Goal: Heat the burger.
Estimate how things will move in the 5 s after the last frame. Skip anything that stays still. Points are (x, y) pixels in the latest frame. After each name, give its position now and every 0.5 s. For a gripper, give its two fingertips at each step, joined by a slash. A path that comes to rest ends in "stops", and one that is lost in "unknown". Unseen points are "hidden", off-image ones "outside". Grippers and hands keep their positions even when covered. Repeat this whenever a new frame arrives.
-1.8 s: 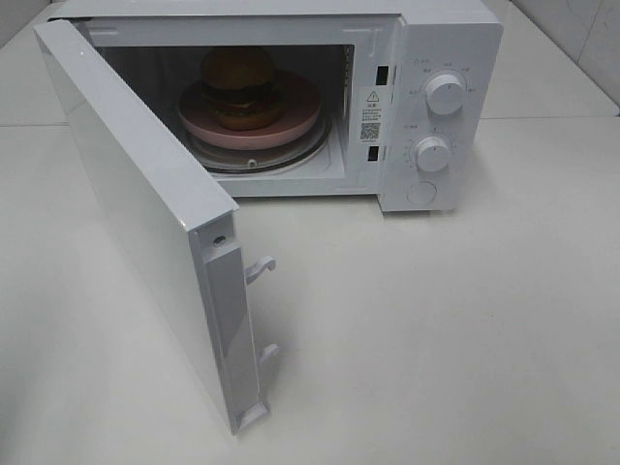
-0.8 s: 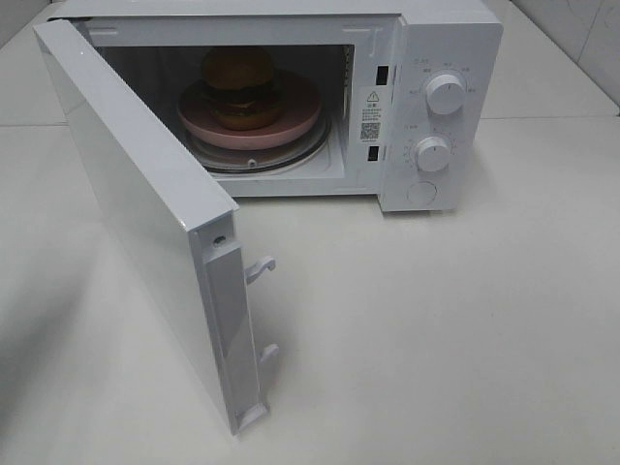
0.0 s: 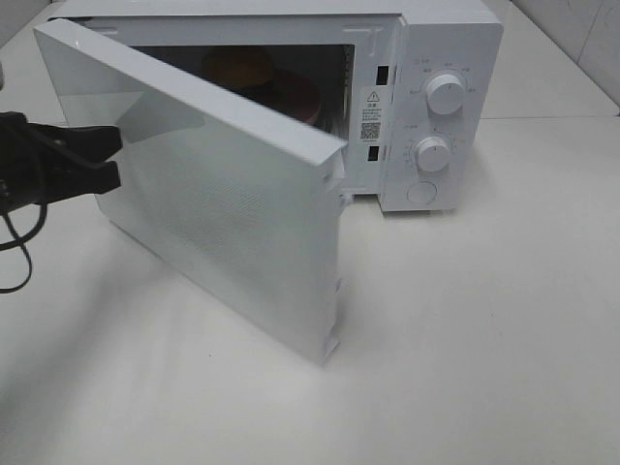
white microwave door: (203, 182) (222, 152) (232, 130) (230, 122) (229, 120) stops
left gripper: (116, 135)/(120, 140) (181, 122)/(187, 127) (237, 107)/(245, 110) (276, 97)/(284, 100) (307, 99)/(315, 102) (329, 98)/(342, 104) (321, 101)/(362, 120) (313, 104)/(382, 135) (229, 170)/(322, 209) (80, 223)/(186, 262) outside

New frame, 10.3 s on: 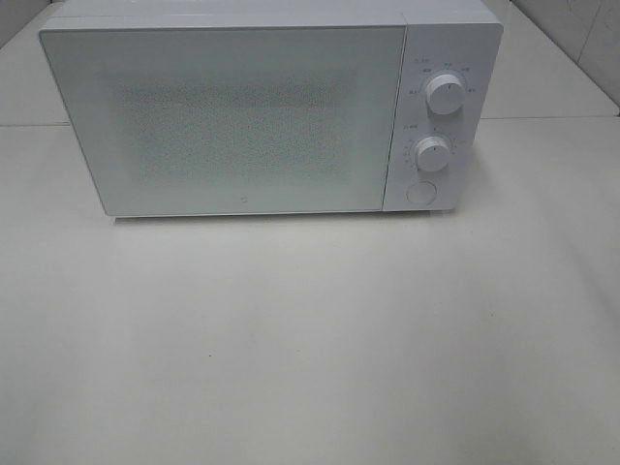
right gripper: outside (579, 93)/(618, 99) (534, 119)/(595, 125) (473, 148)/(553, 154) (431, 157)/(510, 159) (396, 161)/(475, 159) (391, 146)/(469, 146) (391, 151)/(468, 150) (392, 151)/(465, 150) (404, 148)/(456, 148) (411, 148)/(451, 148)

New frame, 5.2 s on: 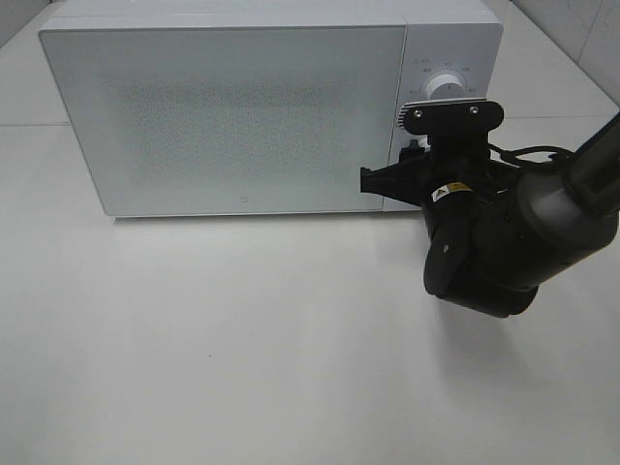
right gripper: (414, 148)/(449, 148) (420, 145)/(443, 155) (427, 142)/(437, 162) (434, 139)/(431, 170) (434, 139)/(431, 170) (411, 113)/(412, 174) (390, 100)/(391, 173) (382, 106)/(376, 168) (373, 112)/(362, 163) (411, 129)/(433, 127) (504, 121)/(556, 106)

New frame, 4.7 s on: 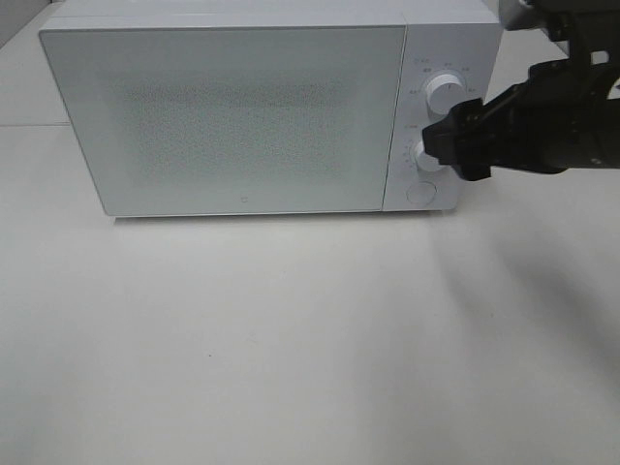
right gripper: (426, 136)/(461, 112) (556, 111)/(618, 102) (612, 155)/(618, 145) outside outside outside outside outside outside outside outside

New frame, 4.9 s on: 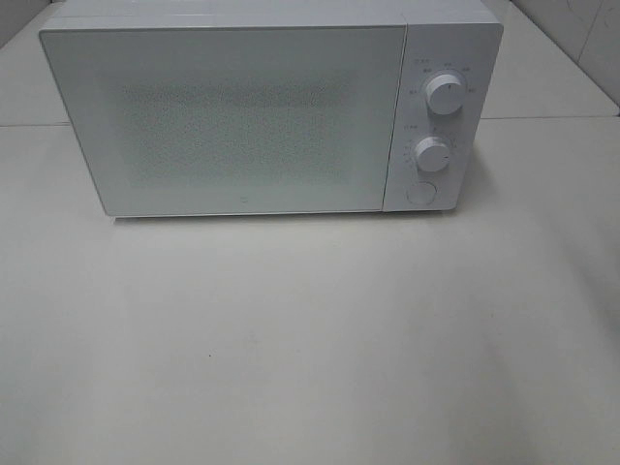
white microwave door: (229, 117) (229, 117) (229, 117) (229, 117) (229, 117) (229, 117) (229, 117) (229, 117) (229, 117) (229, 117) (230, 130)
right gripper: outside (592, 116)/(598, 122) (511, 156)/(515, 163) (445, 187)/(446, 195) (434, 190)/(436, 197) (424, 192)/(426, 199) (418, 189)/(419, 196) stops

